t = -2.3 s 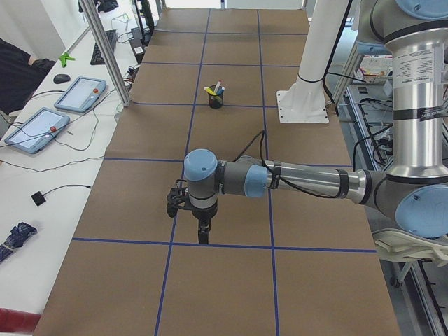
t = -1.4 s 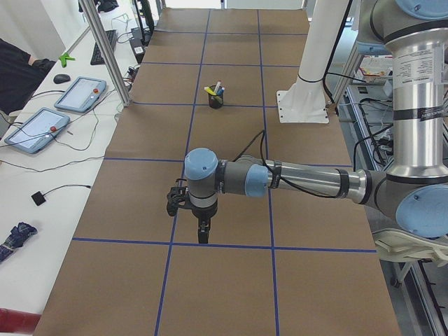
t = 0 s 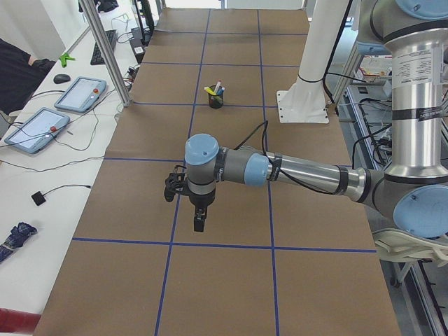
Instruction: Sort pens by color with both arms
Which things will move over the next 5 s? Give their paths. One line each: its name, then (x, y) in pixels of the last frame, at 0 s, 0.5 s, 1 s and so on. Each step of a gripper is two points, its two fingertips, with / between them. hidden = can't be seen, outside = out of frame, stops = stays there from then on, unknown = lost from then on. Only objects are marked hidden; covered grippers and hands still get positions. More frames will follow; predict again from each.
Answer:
robot's left gripper: (199, 228)/(203, 205) (189, 210)/(194, 188) (178, 192)/(186, 171) (172, 177)/(180, 158) stops
robot's right gripper: (218, 1)/outside (210, 5)/(211, 1) (203, 21)/(202, 16) (205, 37)/(204, 32) (211, 53)/(215, 47) (211, 69)/(217, 62) (219, 84)/(225, 75) (219, 90)/(224, 82) (221, 91)/(224, 86) stops

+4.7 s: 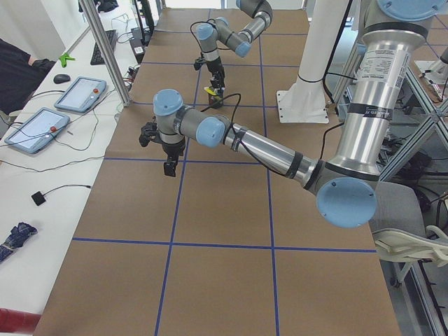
blue pen: (218, 96) (218, 96) (218, 96) (218, 96) (218, 96) (218, 96) (218, 96) (219, 91) (224, 80) (214, 71) (200, 64)
robot's right gripper: (220, 93)/(223, 88) (221, 93)/(224, 88) (221, 93)/(224, 89) (222, 93)/(224, 89) (222, 92)/(224, 89) (224, 93)/(225, 90) (224, 92)/(225, 91) (227, 85)/(228, 84) (233, 75)/(233, 74) (230, 65)/(230, 64) (199, 58)/(200, 58)

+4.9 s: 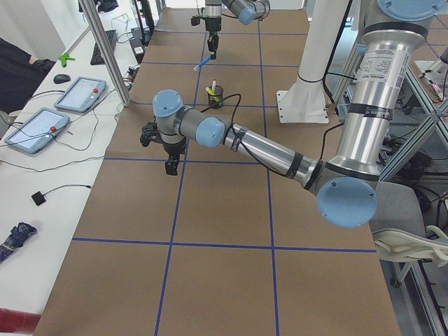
blue pen: (203, 63) (183, 67) (163, 72) (161, 79) (163, 84) (165, 89) hidden hidden (165, 89) stops
robot's left gripper: (175, 174)/(182, 155) (174, 176)/(181, 156) (174, 176)/(181, 157) (173, 176)/(180, 157) (170, 174)/(178, 155) (166, 172)/(173, 153) (159, 156)/(166, 138) (171, 122)/(175, 105) (194, 96)/(193, 80) (208, 88)/(203, 74) (212, 86)/(207, 72)
robot's right gripper: (204, 59)/(204, 58) (174, 63)/(175, 62) (168, 76)/(168, 74) (172, 84)/(172, 82) (172, 87)/(172, 85) (172, 89)/(172, 84) (168, 83)/(169, 74) (168, 65)/(171, 58) (172, 56)/(177, 50) (177, 54)/(182, 48) (178, 53)/(182, 47)

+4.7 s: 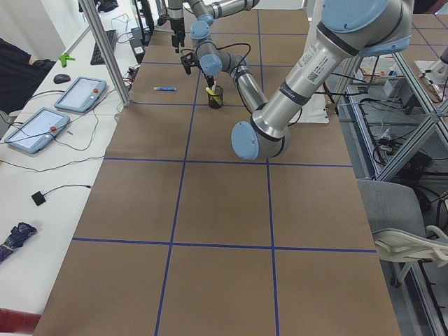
robot's left gripper: (210, 87)/(204, 73) (212, 86)/(207, 72) (214, 88)/(208, 74) (213, 86)/(203, 73) (212, 83)/(201, 72) (216, 85)/(204, 75) (217, 85)/(204, 78) (220, 84)/(209, 78) (220, 84)/(211, 79) (220, 84)/(212, 80) (218, 83)/(214, 82)

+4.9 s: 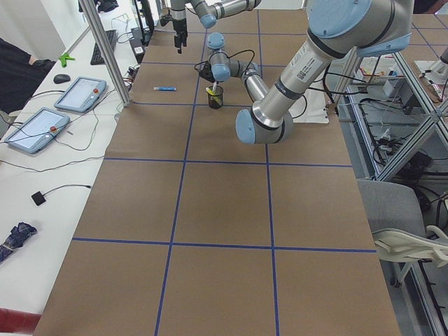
white marker with red cap: (214, 92) (217, 85) (220, 77) (224, 69) (204, 66) (183, 63) (170, 70) (162, 81) (160, 88) (161, 92) (162, 96)
robot's left gripper: (218, 84)/(214, 82) (220, 81)/(217, 80) (226, 73)/(223, 72) (230, 60)/(227, 59) (216, 53)/(214, 51) (192, 59)/(191, 55) (173, 72)/(173, 69) (170, 84)/(171, 81) (173, 92)/(173, 89) stops

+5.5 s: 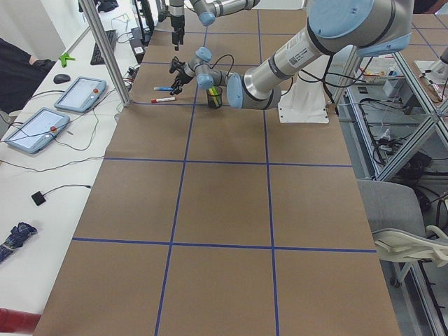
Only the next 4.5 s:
robot's left gripper: (171, 94)/(172, 86) (168, 90)/(170, 78) (154, 92)/(157, 80) (143, 101)/(146, 87) (140, 111)/(142, 96) stops
robot's right gripper: (177, 51)/(181, 45) (177, 51)/(181, 45) (178, 52)/(182, 46) (186, 55)/(189, 51) (198, 64)/(199, 61) (207, 72)/(205, 70) (211, 78)/(209, 77) (214, 83)/(211, 81) stops

